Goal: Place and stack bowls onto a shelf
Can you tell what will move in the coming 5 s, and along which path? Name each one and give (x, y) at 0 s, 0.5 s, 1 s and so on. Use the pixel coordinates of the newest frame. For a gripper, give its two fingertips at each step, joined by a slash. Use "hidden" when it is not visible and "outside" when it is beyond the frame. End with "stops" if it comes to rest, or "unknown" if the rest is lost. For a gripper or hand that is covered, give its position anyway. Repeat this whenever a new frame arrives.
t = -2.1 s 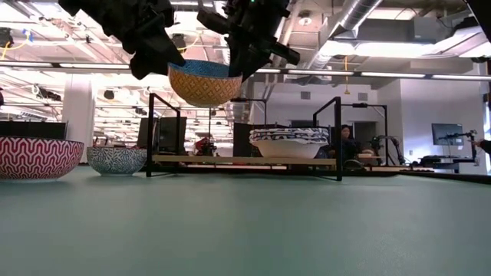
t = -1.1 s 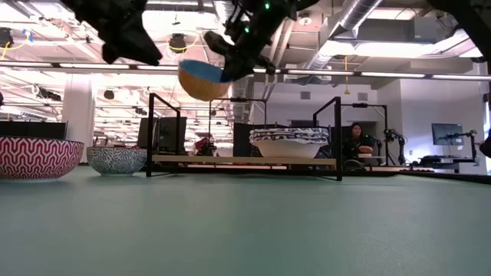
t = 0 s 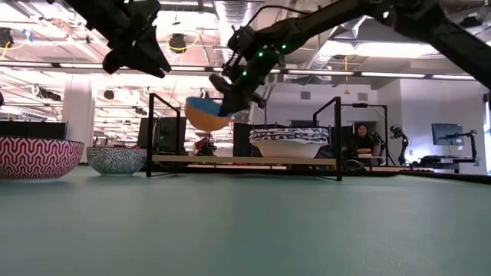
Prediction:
orange bowl with blue interior: (208, 114) (207, 138) (209, 144) stops
gray patterned bowl with red interior: (117, 161) (117, 161) (117, 161) (117, 161) (116, 161) (115, 160) (114, 149) (119, 99) (145, 56) (177, 46) (187, 40)
robot's left gripper: (166, 75)/(171, 70) (163, 78)/(169, 73) (137, 95)/(146, 92) (120, 112)/(128, 111) (106, 143)/(112, 143) (84, 163)/(91, 163) (82, 151)/(83, 151) (103, 97)/(103, 97) (133, 55)/(133, 55) (166, 43)/(166, 43) (177, 35)/(177, 35)
robot's right gripper: (220, 117)/(221, 118) (216, 135)/(218, 136) (219, 135)/(227, 138) (212, 99)/(221, 104) (228, 63)/(237, 70) (229, 65)/(238, 71) (229, 65)/(238, 71) (216, 53)/(224, 61) (206, 34)/(214, 43) (206, 15)/(213, 26) (206, 23)/(214, 32)

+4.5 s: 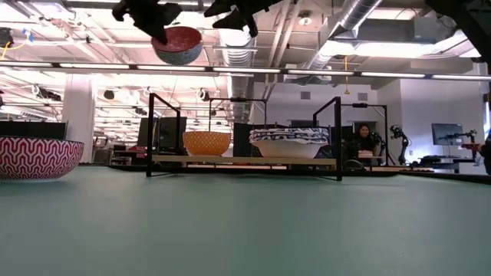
gray patterned bowl with red interior: (177, 46) (187, 40) (199, 37) (209, 43) (212, 63) (211, 103) (209, 123) (209, 134) stops
red and white patterned bowl: (35, 159) (35, 159) (35, 159) (35, 159) (35, 159) (35, 159) (35, 159) (35, 159) (35, 159) (35, 159) (45, 158)
robot's left gripper: (166, 43)/(166, 43) (177, 35)/(177, 35) (189, 25)/(189, 25) (201, 28)/(206, 26) (178, 17)/(190, 15) (166, 32)/(178, 30) (164, 42)/(176, 40) (159, 48)/(172, 46) (108, 82)/(120, 77) (42, 134)/(55, 134) (37, 154)/(42, 155)
robot's right gripper: (206, 15)/(213, 26) (206, 23)/(214, 32) (212, 29)/(219, 36) (225, 51)/(227, 52) (220, 76)/(221, 77) (220, 115)/(222, 116) (221, 121)/(224, 123) (218, 119)/(227, 123) (220, 100)/(227, 106) (228, 53)/(234, 61) (230, 56)/(236, 64)

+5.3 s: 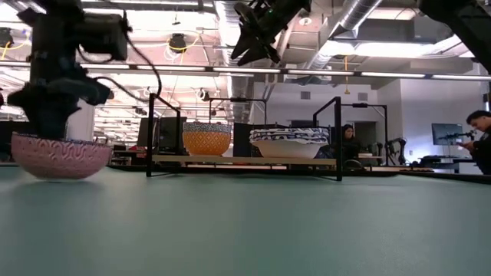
red and white patterned bowl: (61, 157) (131, 96) (179, 58) (201, 46) (208, 61) (211, 90) (212, 112) (212, 125) stops
robot's left gripper: (45, 149)/(46, 149) (133, 73)/(133, 73) (179, 49)/(179, 49) (195, 30)/(195, 30) (205, 18)/(207, 17) (179, 17)/(184, 13) (166, 29)/(172, 24) (165, 30)/(171, 26) (161, 32)/(167, 28) (150, 39)/(156, 36) (123, 54)/(129, 49)
robot's right gripper: (231, 58)/(237, 65) (213, 36)/(220, 47) (204, 33)/(215, 43) (218, 44)/(227, 51) (230, 56)/(231, 57) (220, 97)/(221, 97) (227, 114)/(231, 116) (224, 112)/(233, 116) (220, 123)/(226, 125) (228, 113)/(233, 115) (233, 127)/(238, 129)

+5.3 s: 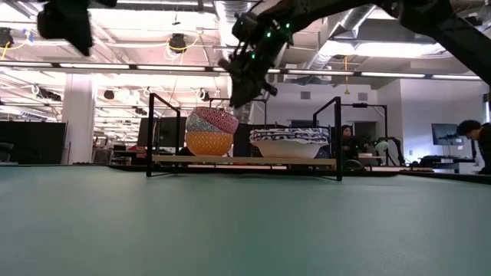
blue bowl with yellow interior: hidden hidden hidden hidden hidden hidden (112, 80) (176, 59) (204, 53) (222, 66) (223, 90)
robot's left gripper: (92, 52)/(94, 43) (6, 99)/(7, 88) outside outside outside outside (111, 70)/(111, 70) (168, 48)/(168, 48) (193, 28)/(193, 28) (202, 32)/(203, 31) (184, 48)/(187, 46)
robot's right gripper: (232, 110)/(237, 112) (192, 96)/(196, 99) (196, 114)/(201, 117) (197, 81)/(201, 85) (199, 70)/(206, 78) (205, 56)/(214, 68) (205, 35)/(214, 49) (198, 30)/(208, 41) (220, 56)/(228, 60) (232, 67)/(233, 67) (234, 105)/(236, 106)

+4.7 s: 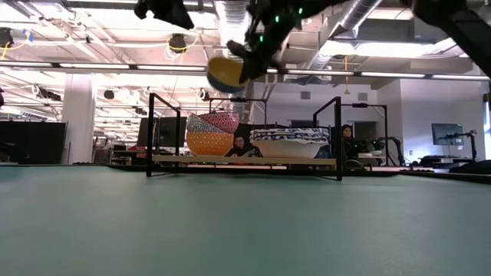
blue bowl with yellow interior: (228, 75) (219, 100) (218, 118) (212, 116) stops
robot's left gripper: (191, 29)/(193, 28) (184, 53)/(187, 51) (187, 59)/(190, 58) (186, 61)/(189, 60) (184, 64)/(187, 63) (183, 58)/(185, 57) outside outside outside (164, 15)/(164, 15) (155, 27)/(155, 27)
robot's right gripper: (238, 80)/(240, 80) (232, 109)/(233, 110) (230, 107)/(238, 112) (228, 108)/(234, 112) (229, 106)/(236, 111) (230, 76)/(238, 84) outside outside outside (332, 5)/(332, 7) (364, 17)/(364, 18)

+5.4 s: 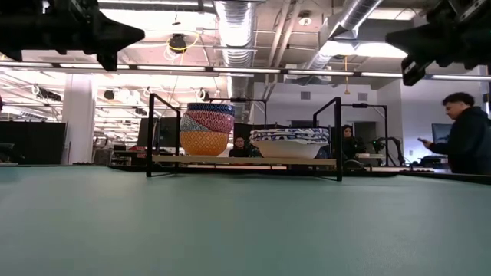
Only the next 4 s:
robot's left gripper: (145, 34)/(145, 34) (133, 42)/(133, 42) (128, 55)/(128, 55) (122, 68)/(122, 68) (122, 77)/(122, 77) (116, 48)/(116, 48) (116, 57)/(116, 57) (116, 64)/(116, 64) (116, 64)/(116, 64)
robot's right gripper: (384, 39)/(384, 39) (405, 30)/(405, 30) (413, 23)/(413, 23) (412, 42)/(412, 42) (413, 56)/(413, 57) (426, 41)/(425, 42) (426, 40)/(424, 41) (427, 49)/(423, 51) (427, 50)/(423, 52)

